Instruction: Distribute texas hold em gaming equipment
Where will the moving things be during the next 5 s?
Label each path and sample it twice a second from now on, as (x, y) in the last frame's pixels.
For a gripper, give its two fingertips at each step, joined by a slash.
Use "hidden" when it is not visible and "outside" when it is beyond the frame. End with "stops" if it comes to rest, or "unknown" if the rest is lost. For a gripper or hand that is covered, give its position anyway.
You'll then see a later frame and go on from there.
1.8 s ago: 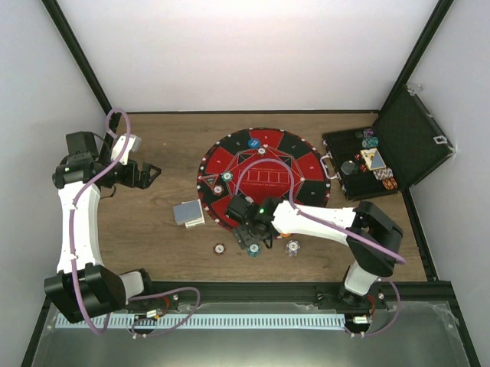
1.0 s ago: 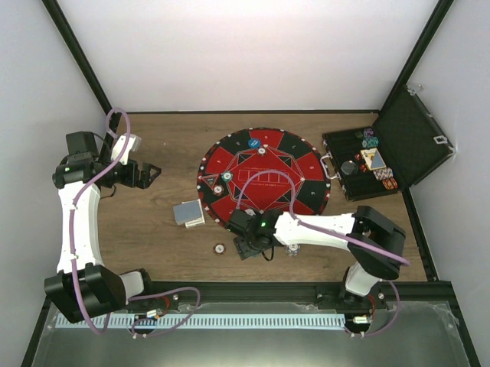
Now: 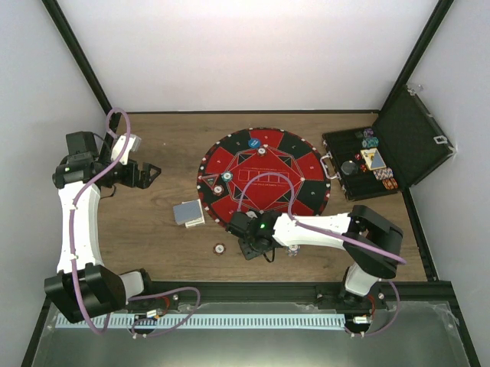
robot's right gripper: (247, 250)/(258, 245) (249, 248)/(260, 242) (256, 194)/(268, 191) (268, 163)/(278, 162) (269, 152)/(279, 151) (270, 150)/(283, 150) (271, 143)/(290, 142) (245, 228)/(269, 219) (242, 256)/(265, 246) (245, 253)/(262, 247) (246, 252)/(260, 246)

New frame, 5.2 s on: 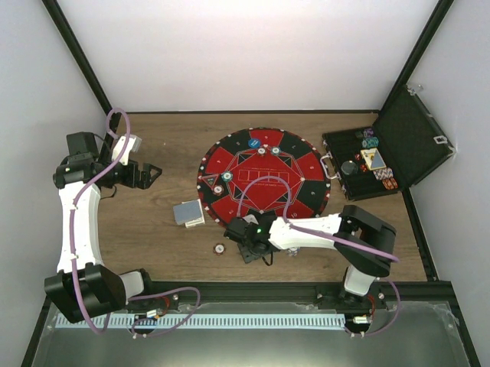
robot's right gripper: (246, 253)/(260, 247) (245, 253)/(261, 246) (247, 252)/(259, 247) (248, 247)/(259, 242) (273, 206)/(285, 205) (281, 210)/(292, 208) (278, 211)/(295, 209) (280, 214)/(303, 213) (282, 239)/(306, 239) (284, 244)/(305, 244) (285, 245)/(301, 245)

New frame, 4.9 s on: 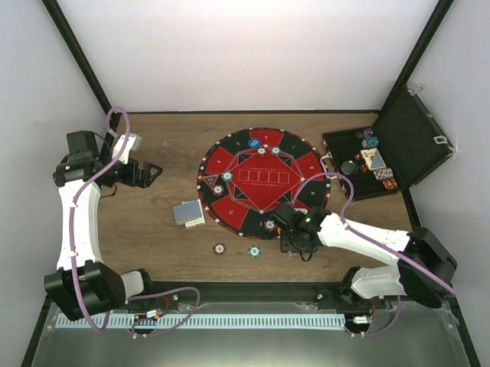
robot's right gripper: (285, 245)/(302, 245) (286, 245)/(299, 245) (285, 243)/(298, 243) (245, 209)/(257, 208) (212, 203)/(223, 200) (209, 204)/(223, 200) (234, 209)/(256, 204) (279, 239)/(304, 238) (281, 245)/(303, 245) (283, 248)/(302, 248) (285, 247)/(297, 247)

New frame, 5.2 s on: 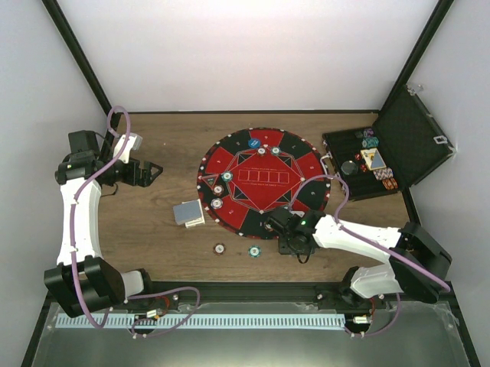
robot's right gripper: (285, 247)/(297, 247) (280, 232)/(292, 232) (257, 167)/(269, 167) (248, 158)/(258, 158) (246, 155)/(257, 155) (243, 152)/(260, 151) (268, 212)/(293, 210) (283, 246)/(307, 248) (281, 248)/(301, 248) stops

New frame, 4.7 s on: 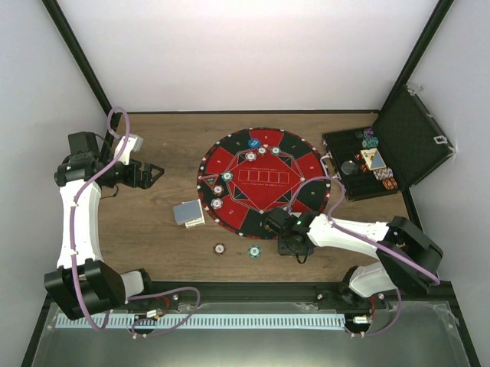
robot's left gripper: (140, 164)/(163, 171) (141, 165)/(163, 172) (141, 165)/(163, 173) (141, 166)/(163, 173) (141, 167)/(163, 174) (141, 167)/(163, 174) (141, 167)/(163, 175) (141, 168)/(164, 176) (152, 190)/(170, 205) (169, 198)/(179, 221) (174, 202)/(179, 227)
robot's right gripper: (285, 248)/(298, 248) (285, 248)/(299, 248) (286, 248)/(298, 248) (279, 231)/(292, 231) (269, 196)/(281, 196) (288, 195)/(300, 196) (292, 200)/(303, 202) (288, 198)/(308, 201) (268, 187)/(292, 189) (247, 213)/(271, 213) (245, 218)/(269, 217)

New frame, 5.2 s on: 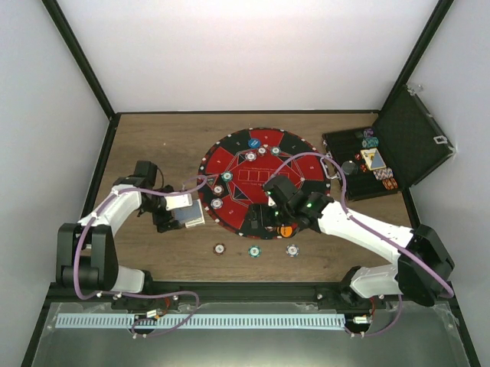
blue-backed card deck: (188, 212) (188, 212) (188, 212) (188, 212) (188, 212) (188, 212) (188, 212) (193, 211) (200, 214) (202, 217) (202, 218)
robot's left gripper: (177, 202)/(180, 227) (179, 203)/(182, 228) (180, 205)/(182, 230) (180, 206)/(183, 229) (180, 207)/(183, 228) (181, 210)/(183, 227) (180, 209)/(182, 226) (182, 205)/(184, 223) (198, 208)/(197, 227) (201, 210)/(200, 230) (199, 212)/(198, 232)
robot's right gripper: (245, 218)/(268, 218) (246, 220)/(269, 219) (247, 220)/(270, 219) (248, 221)/(271, 219) (249, 220)/(271, 219) (249, 220)/(271, 219) (247, 219)/(268, 218) (233, 215)/(251, 216) (212, 211)/(223, 214) (202, 221)/(211, 225) (199, 221)/(202, 223)

